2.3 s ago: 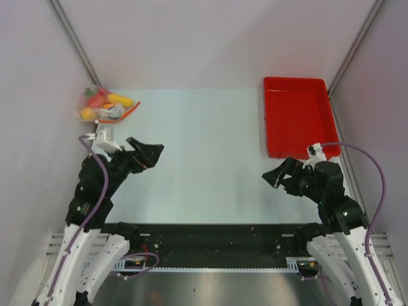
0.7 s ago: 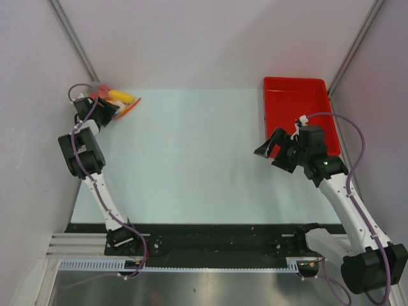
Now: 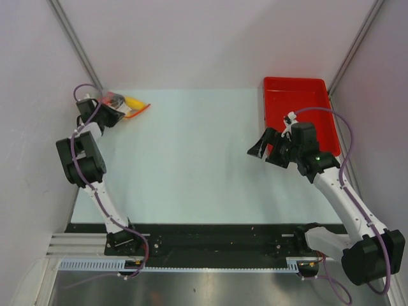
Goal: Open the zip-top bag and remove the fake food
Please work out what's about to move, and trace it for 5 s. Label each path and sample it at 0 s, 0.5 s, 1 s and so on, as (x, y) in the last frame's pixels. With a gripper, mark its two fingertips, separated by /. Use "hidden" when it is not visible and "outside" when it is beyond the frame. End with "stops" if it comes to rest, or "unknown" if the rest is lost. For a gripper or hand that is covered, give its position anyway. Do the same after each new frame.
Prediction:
clear zip-top bag with orange zipper: (121, 107) (143, 127) (151, 142) (158, 142) (160, 146) (163, 150) (163, 153) (163, 156) (164, 159) (171, 159) (178, 158)
yellow toy corn: (134, 103) (159, 125) (168, 140) (176, 147) (181, 155) (182, 158) (180, 162) (178, 165) (177, 168) (187, 168) (197, 169)
orange-yellow toy mango: (123, 112) (144, 134) (153, 151) (156, 151) (161, 155) (162, 159) (160, 161) (158, 163) (157, 165) (165, 165) (174, 167)
robot's left gripper: (124, 114)/(124, 114) (150, 131)/(150, 131) (159, 145)/(159, 144) (152, 150)/(161, 138) (141, 131)/(152, 127) (150, 140)/(159, 134) (154, 149)/(159, 144) (155, 142)/(155, 142) (158, 149)/(158, 149) (143, 130)/(159, 125) (162, 134)/(174, 140)
robot's right gripper: (249, 152)/(265, 159) (211, 154)/(228, 148) (168, 153)/(181, 139) (168, 149)/(169, 147) (176, 152)/(176, 152) (178, 156)/(178, 156) (175, 158)/(175, 158) (173, 161)/(176, 156) (158, 156)/(161, 150) (171, 143)/(171, 143) (181, 144)/(181, 144)

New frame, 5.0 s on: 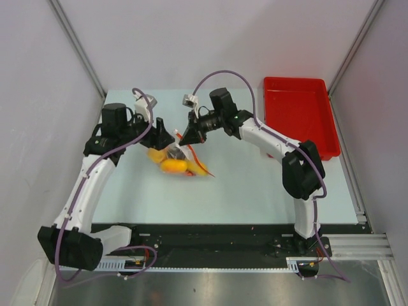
clear zip-top bag with orange zipper: (178, 158) (182, 160) (180, 154) (181, 156) (181, 158) (181, 159) (182, 159) (182, 157) (182, 154) (177, 149) (177, 145)
yellow toy corn: (196, 168) (203, 171) (201, 162) (203, 163) (202, 166) (202, 167) (203, 167) (203, 165) (203, 162) (197, 157) (196, 150)
orange-yellow toy mango: (173, 166) (180, 170) (179, 165) (181, 167) (181, 169) (181, 169) (181, 169) (181, 168) (180, 166) (175, 161) (175, 157)
robot's left gripper: (161, 133)/(174, 138) (177, 138)/(183, 142) (180, 138)/(180, 138) (181, 138)/(181, 138) (181, 141)/(181, 141) (182, 141)/(182, 141) (182, 141)/(182, 141) (181, 140)/(181, 140) (172, 133)/(172, 133) (170, 132)/(170, 132) (171, 127)/(171, 127)
robot's right gripper: (179, 144)/(179, 144) (184, 148)/(184, 148) (185, 146)/(185, 142) (182, 142)/(184, 137) (181, 137)/(183, 130) (176, 137)/(177, 132) (178, 138)/(178, 135) (181, 137)/(181, 137) (196, 149)/(196, 149) (215, 169)/(215, 169) (212, 162)/(218, 155)

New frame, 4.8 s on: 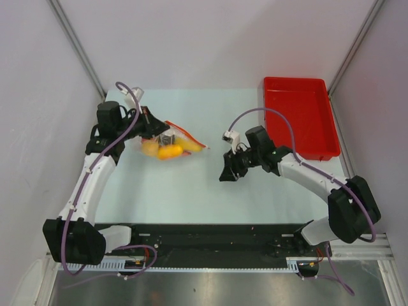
clear zip-top bag with orange zipper: (171, 141) (187, 152) (181, 151) (184, 158) (182, 155) (181, 154) (183, 155) (185, 156) (184, 156) (182, 154) (177, 155)
yellow toy corn: (189, 145) (207, 159) (202, 158) (207, 165) (202, 163) (201, 160) (206, 163) (206, 164) (205, 164) (200, 158) (191, 165)
orange-yellow toy mango: (170, 152) (183, 166) (180, 163) (184, 171) (181, 167) (180, 164) (183, 167) (184, 169) (183, 168) (179, 166) (170, 168)
robot's left gripper: (169, 126)/(169, 126) (174, 130)/(174, 130) (180, 134)/(180, 134) (181, 138)/(181, 138) (181, 139)/(181, 139) (182, 137)/(182, 137) (183, 137)/(183, 137) (183, 139)/(183, 139) (184, 139)/(184, 139) (162, 136)/(177, 133) (155, 152)/(168, 143)
robot's right gripper: (220, 178)/(224, 173) (198, 143)/(204, 136) (194, 144)/(200, 138) (194, 139)/(199, 134) (194, 139)/(197, 135) (191, 148)/(194, 143) (195, 150)/(199, 145) (199, 142)/(203, 137) (193, 149)/(195, 146) (181, 136)/(181, 136) (179, 137)/(179, 137)

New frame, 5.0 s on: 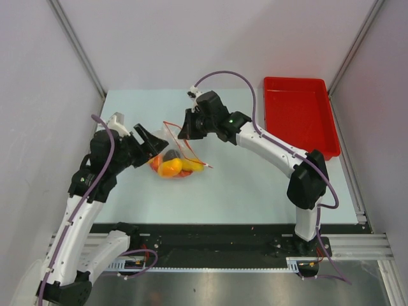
clear zip-top bag with orange zipper: (177, 155) (178, 156) (180, 157) (183, 158) (184, 159) (184, 158) (187, 157) (191, 154) stops
yellow toy corn: (191, 165) (191, 165) (196, 164) (201, 163) (202, 164) (200, 167) (197, 171) (198, 171) (201, 169) (204, 168) (202, 164)
orange-yellow toy mango: (170, 168) (171, 168) (176, 169) (181, 170) (182, 170) (180, 168) (180, 164) (182, 161) (184, 160) (186, 161) (183, 158)
robot's left gripper: (153, 151)/(167, 142) (165, 157)/(178, 147) (160, 141)/(175, 137) (176, 145)/(188, 144) (177, 150)/(184, 147) (180, 147)/(180, 147) (179, 144)/(179, 144) (191, 140)/(191, 140) (194, 138)/(194, 138) stops
robot's right gripper: (179, 137)/(179, 137) (177, 141)/(177, 141) (180, 143)/(180, 143) (188, 143)/(188, 143) (183, 145)/(183, 145) (185, 148)/(185, 148) (204, 142)/(204, 142) (213, 144)/(220, 142) (203, 145)/(205, 144) (194, 157)/(199, 155) (187, 161)/(200, 154)

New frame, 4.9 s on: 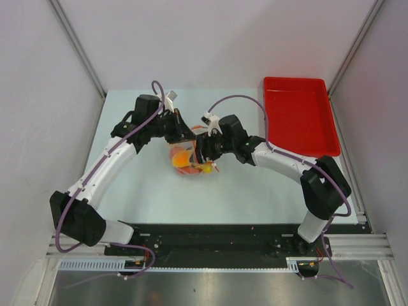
clear zip-top bag with orange zipper: (192, 153) (191, 152) (191, 151) (195, 153) (201, 159) (201, 162) (198, 161) (196, 160) (193, 158) (191, 155) (192, 153)
yellow toy corn: (203, 165) (202, 161) (204, 161) (210, 163) (214, 169) (212, 169) (226, 166) (257, 151) (283, 133) (289, 133) (289, 135)
orange-yellow toy mango: (184, 159) (182, 157) (184, 155) (189, 155) (195, 159) (189, 161) (193, 164) (198, 167) (193, 167) stops
robot's left gripper: (197, 138)/(197, 138) (196, 136)/(196, 136) (194, 137)/(194, 137) (205, 138)/(205, 138) (208, 146)/(208, 146) (205, 157)/(205, 157) (200, 156)/(200, 156) (196, 153)/(196, 153) (195, 142)/(195, 142) (191, 138)/(191, 138) (193, 137)/(193, 137)
robot's right gripper: (190, 160)/(200, 156) (186, 158)/(199, 153) (187, 157)/(202, 153) (202, 160)/(212, 157) (210, 173)/(217, 170) (207, 169)/(215, 166) (215, 172)/(223, 169) (256, 152)/(265, 153) (286, 125)/(294, 128) (280, 121)/(299, 126) (225, 155)/(242, 150)

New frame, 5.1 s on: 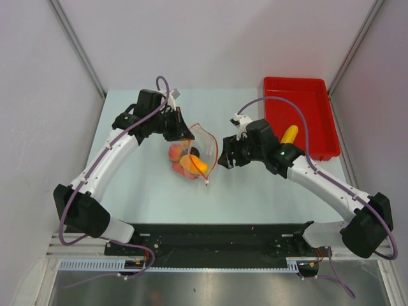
clear zip-top bag with orange zipper: (193, 154) (194, 157) (193, 157) (185, 164) (179, 167) (176, 171) (176, 165) (175, 160) (177, 163) (181, 161) (184, 159)
orange-yellow toy mango: (194, 164) (196, 169) (197, 166) (190, 169) (184, 173) (181, 173) (203, 158) (228, 141) (281, 120) hidden (282, 115)
robot's left gripper: (193, 137)/(193, 137) (195, 141)/(195, 141) (199, 139)/(199, 139) (201, 145)/(201, 145) (197, 152)/(197, 152) (193, 157)/(193, 157) (185, 142)/(185, 142) (184, 140)/(184, 140) (187, 144)/(187, 144) (190, 144)/(190, 144) (192, 140)/(192, 140)
robot's right gripper: (219, 161)/(231, 156) (203, 164)/(209, 160) (196, 168)/(207, 159) (195, 173)/(207, 162) (189, 181)/(200, 169) (187, 181)/(193, 176) (193, 176)/(200, 170) (233, 151)/(242, 150) (277, 125)/(286, 130) (270, 116)/(287, 125) (214, 154)/(229, 150)

